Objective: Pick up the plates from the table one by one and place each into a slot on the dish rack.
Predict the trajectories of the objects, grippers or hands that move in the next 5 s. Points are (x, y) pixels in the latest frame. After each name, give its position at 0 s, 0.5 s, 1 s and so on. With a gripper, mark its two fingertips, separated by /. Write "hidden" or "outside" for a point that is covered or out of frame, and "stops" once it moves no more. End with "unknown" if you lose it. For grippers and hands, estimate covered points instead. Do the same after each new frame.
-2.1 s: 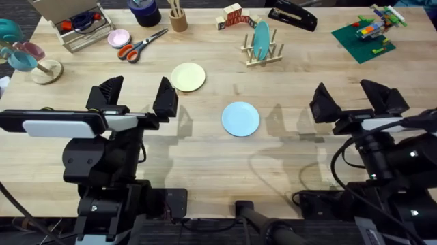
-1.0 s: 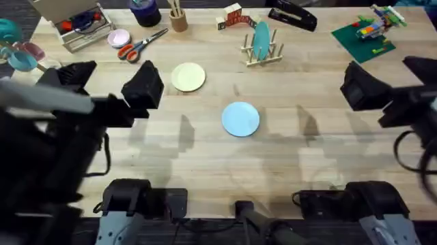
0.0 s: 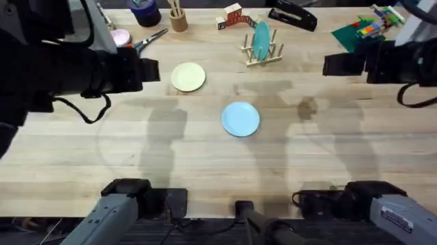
robot's left gripper: (142, 73)/(150, 72) (196, 79)/(196, 79) (214, 99)/(214, 99) (229, 105)/(229, 105) (229, 111)/(229, 111) (230, 115)/(230, 115) stops
robot's right gripper: (329, 68)/(369, 68) (329, 68)/(369, 68) (329, 68)/(369, 68) (329, 68)/(369, 68) (329, 68)/(369, 68) (329, 68)/(369, 68) (329, 68)/(369, 68) (317, 70)/(351, 71) (283, 85)/(306, 87) (257, 99)/(277, 96) (237, 110)/(255, 105)

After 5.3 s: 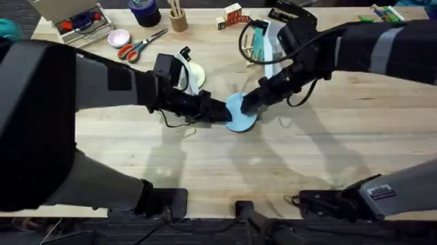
light blue plate: (240, 112) (252, 98) (264, 83) (295, 37) (304, 11) (299, 4) (287, 9) (268, 18) (261, 22) (256, 26) (255, 29)
robot's left gripper: (230, 117)/(230, 117) (229, 117)/(229, 117) (210, 99)/(210, 99) (178, 73)/(178, 73) (153, 66)/(190, 72) stops
robot's right gripper: (244, 110)/(246, 109) (243, 108)/(243, 108) (270, 81)/(270, 81) (305, 28)/(305, 28) outside outside outside (273, 12)/(273, 12) (265, 19)/(265, 19) (260, 22)/(260, 22) (260, 27)/(260, 27)

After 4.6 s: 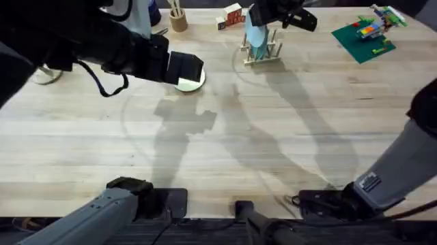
light blue plate: (255, 27) (255, 30) (255, 37) (255, 41) stops
robot's left gripper: (153, 66)/(190, 72) (153, 66)/(190, 72) (153, 66)/(190, 72) (153, 66)/(190, 72) (153, 66)/(190, 72) (145, 69)/(182, 71) (141, 68)/(177, 71) (166, 69)/(167, 69) (167, 58)/(167, 58) (178, 60)/(178, 60) (174, 61)/(174, 61)
robot's right gripper: (261, 22)/(261, 22) (260, 27)/(260, 27) (259, 27)/(262, 27) (257, 28)/(263, 26) (270, 10)/(294, 3) (271, 35)/(309, 26) (272, 59)/(309, 53) (274, 61)/(311, 56) stops

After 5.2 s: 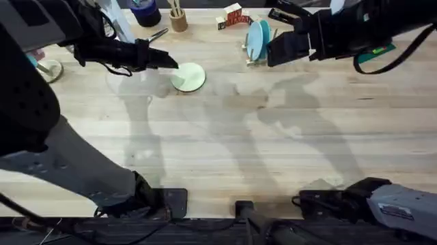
robot's left gripper: (176, 64)/(176, 64) (178, 69)/(178, 69) (177, 70)/(177, 70) (180, 76)/(180, 76) stops
robot's right gripper: (274, 62)/(311, 57) (274, 62)/(311, 57) (274, 62)/(311, 57) (274, 62)/(311, 57) (273, 62)/(311, 57) (273, 62)/(311, 57) (273, 62)/(311, 57) (270, 61)/(306, 57) (248, 57)/(283, 52) (223, 60)/(253, 56) (207, 63)/(234, 61)

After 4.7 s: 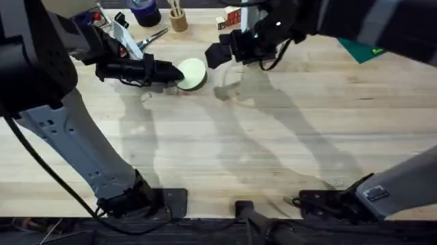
pale yellow plate: (190, 73) (190, 73) (193, 73) (193, 73) (192, 73) (199, 71) (237, 63) (274, 55) (292, 37) (297, 11) (291, 9)
robot's left gripper: (182, 75)/(182, 75) (181, 75)/(181, 75) (185, 74)/(185, 74) (185, 74)/(185, 74) (185, 73)/(185, 73) (184, 75)/(184, 75) (172, 70)/(172, 70) (175, 52)/(175, 52) (163, 47)/(200, 64) stops
robot's right gripper: (215, 65)/(244, 61) (204, 61)/(230, 61) (198, 63)/(223, 65) (197, 64)/(217, 68) (198, 68)/(199, 68) (198, 70)/(198, 70) (214, 52)/(215, 52) (279, 45)/(279, 45) (311, 23)/(311, 23) outside outside

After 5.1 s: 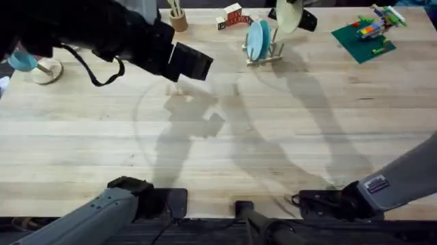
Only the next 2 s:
pale yellow plate: (289, 10) (280, 19) (274, 29) (271, 36) (269, 37)
robot's right gripper: outside (285, 11)/(285, 11) (278, 20)/(278, 20) (276, 25)/(276, 25) (273, 26)/(280, 24)

